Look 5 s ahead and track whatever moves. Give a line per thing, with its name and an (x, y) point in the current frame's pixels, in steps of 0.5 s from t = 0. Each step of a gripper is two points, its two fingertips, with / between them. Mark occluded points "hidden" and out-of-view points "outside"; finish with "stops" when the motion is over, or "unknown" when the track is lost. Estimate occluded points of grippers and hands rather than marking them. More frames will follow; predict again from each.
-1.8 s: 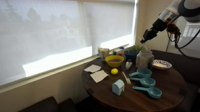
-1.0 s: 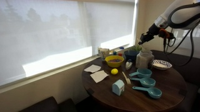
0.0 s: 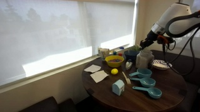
wooden spoon: (143, 53) (145, 53) (145, 53) (146, 53) (147, 52) (148, 50) (147, 49) (146, 49) (146, 53) (147, 59) (147, 66)
gripper: (141, 50)/(140, 50) (142, 50)/(141, 50) (143, 50)/(142, 50) (144, 50)/(143, 50) (147, 49)/(145, 49) (147, 47)/(146, 46) (146, 46)/(144, 45) (143, 45)/(142, 45) (142, 49)/(141, 49) (142, 50)/(141, 50) (143, 62)/(142, 62)

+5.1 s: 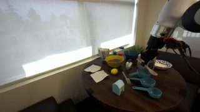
wooden spoon: (147, 68) (148, 76) (147, 80) (144, 81) (144, 82) (144, 83) (143, 83) (143, 83) (143, 82) (143, 83) (144, 85)
gripper: (144, 65)/(142, 66) (143, 74)/(142, 74) (142, 77)/(141, 77) (140, 78)/(139, 79) (140, 81)/(139, 81) (139, 80)/(139, 81) (138, 80)/(138, 81) (138, 80)/(138, 81) (138, 80)/(138, 81) (138, 80)/(138, 81) (139, 83)/(139, 84)

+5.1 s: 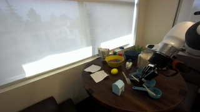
wooden spoon: (144, 86) (145, 86) (143, 84) (144, 85) (145, 85) (146, 85) (148, 84) (152, 82) (156, 80) (158, 79) (165, 77)
gripper: (139, 84)/(140, 84) (140, 84)/(141, 84) (139, 82)/(140, 82) (140, 83)/(141, 84) (141, 83)/(143, 83) (142, 83)/(144, 84) (142, 82)/(144, 82) (145, 80)/(147, 81) (151, 78)/(153, 79) (152, 78)/(153, 79) (158, 76)/(159, 76)

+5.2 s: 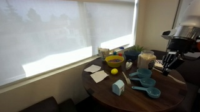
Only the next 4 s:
wooden spoon: (169, 76) (175, 73) (174, 73) (168, 75) (165, 78) (165, 79) stops
gripper: (163, 74)/(164, 75) (170, 73)/(171, 73) (171, 72)/(171, 72) (165, 74)/(164, 74) (161, 78)/(160, 78) (165, 73)/(161, 75) (176, 59)/(169, 62) (183, 44)/(176, 46) (182, 39)/(174, 39)

